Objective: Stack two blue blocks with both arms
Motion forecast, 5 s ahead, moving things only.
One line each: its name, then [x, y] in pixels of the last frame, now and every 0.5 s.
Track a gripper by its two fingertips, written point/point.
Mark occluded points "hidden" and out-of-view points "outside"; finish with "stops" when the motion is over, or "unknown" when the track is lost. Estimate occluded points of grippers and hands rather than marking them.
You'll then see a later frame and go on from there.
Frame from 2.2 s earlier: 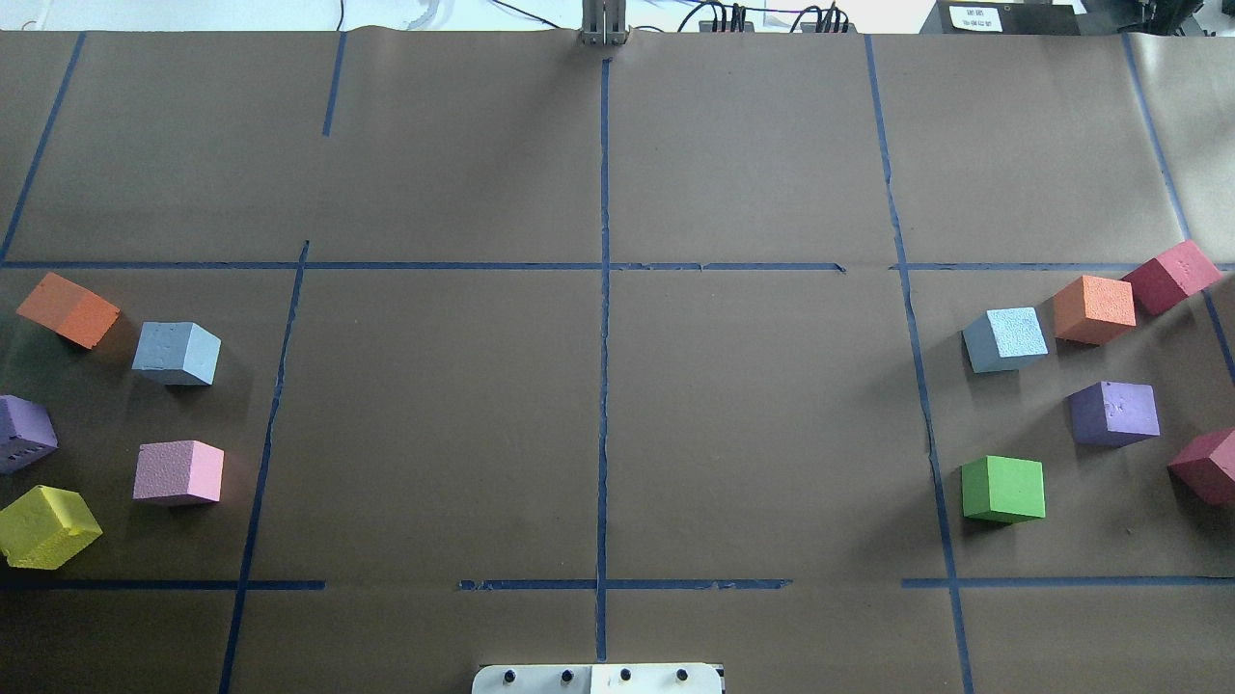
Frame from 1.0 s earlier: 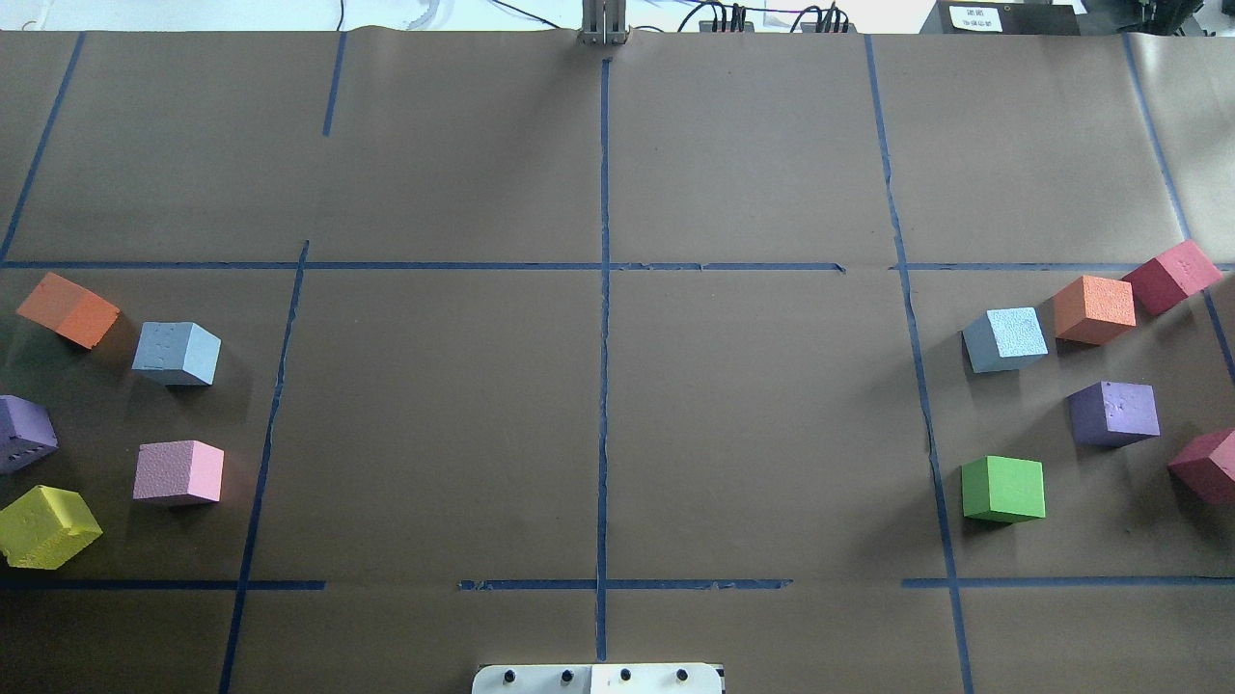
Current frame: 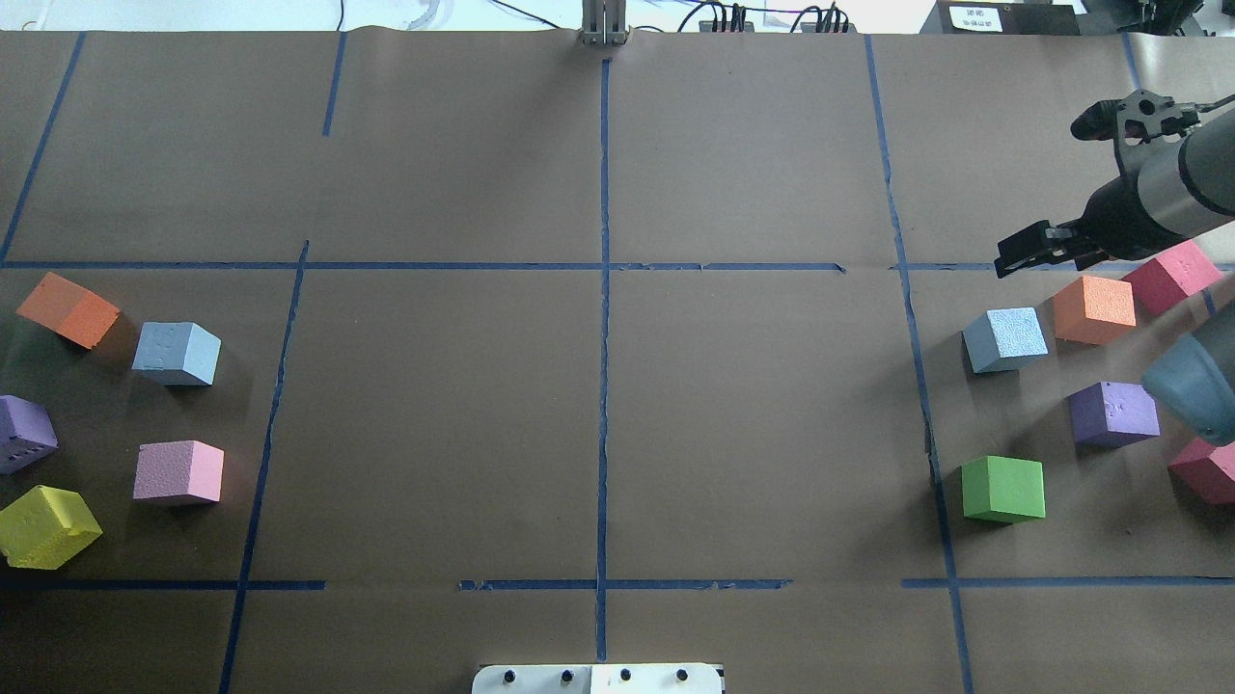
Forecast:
light blue block: [1005, 339] [1005, 339] [1005, 339] [1005, 339] [979, 329] [946, 317] [725, 276] [604, 307] [589, 332] stops
robot's right gripper: [994, 275]/[1065, 269] [965, 299]/[1036, 289] [975, 319]/[1046, 309] [972, 348]/[1041, 337] [962, 358]/[1021, 347] [903, 325]/[944, 319] [697, 280]/[743, 281] [574, 315]/[619, 319] [565, 341]/[607, 343] [556, 324]/[619, 325] [616, 219]/[693, 220]

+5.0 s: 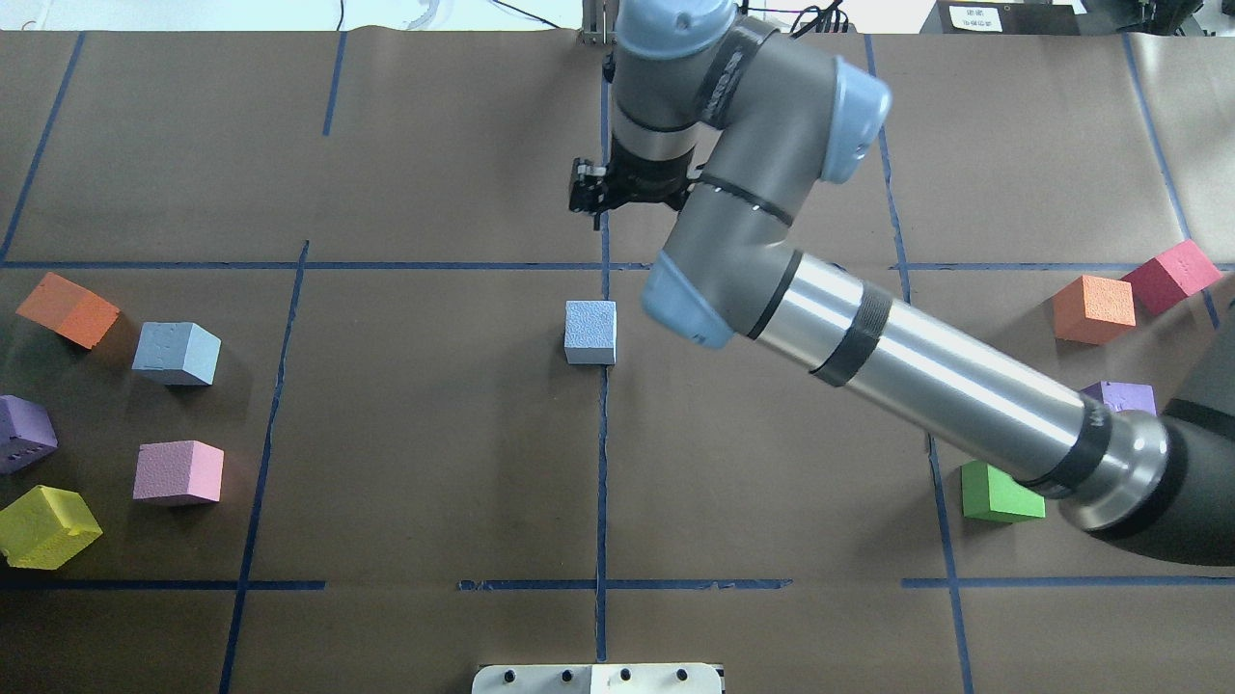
light blue block: [176, 353] [176, 353] [176, 353] [176, 353] [176, 353] [178, 352] [182, 352] [185, 351] [309, 309] [489, 294] [580, 309]
robot's left gripper: outside outside outside [62, 277]/[132, 294] [104, 321]/[174, 330] [119, 345]/[190, 351] [133, 363]/[200, 367] [166, 372]/[211, 373] [267, 314]/[310, 317] [472, 316]/[520, 314] [574, 333]/[621, 332]
robot's right gripper: [603, 228]/[679, 230] [891, 182]/[961, 165] [1203, 258]/outside outside stops

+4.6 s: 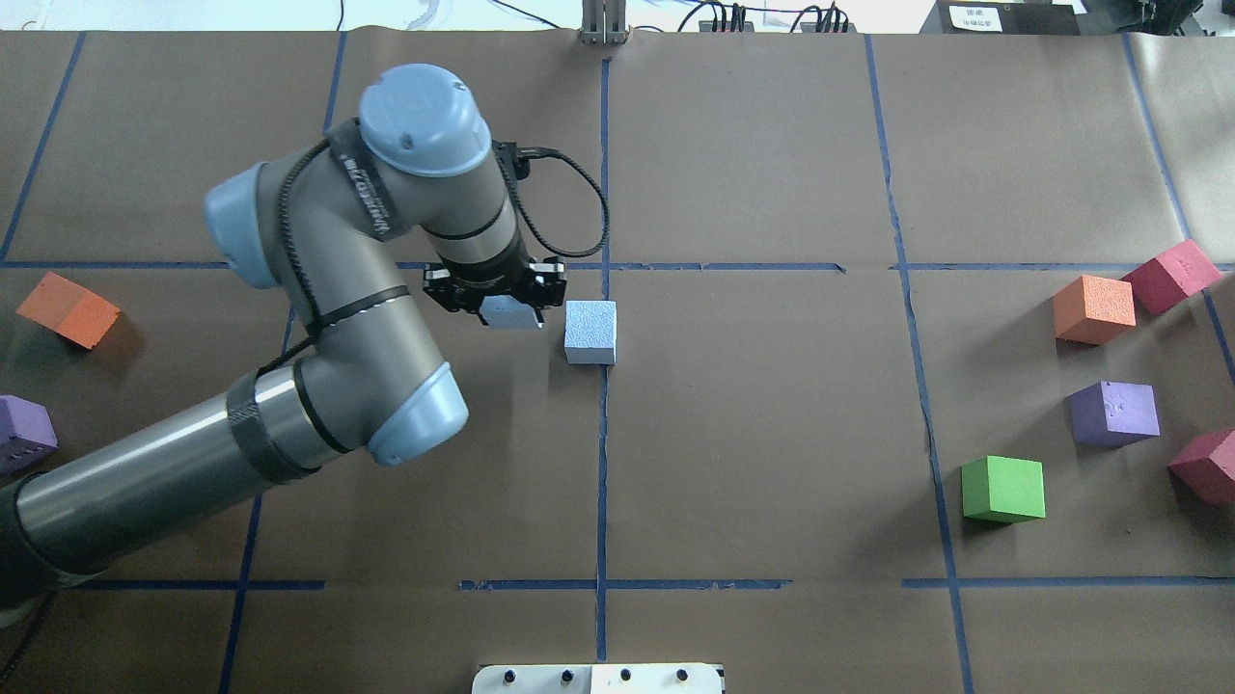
light blue block: [511, 297] [588, 311] stops
robot's left gripper: [489, 318]/[537, 316] [577, 334]/[624, 333] [573, 334]/[620, 333] [565, 328]/[620, 326] [527, 273]/[603, 272] [286, 149]/[356, 164] outside/[10, 171] outside outside outside outside

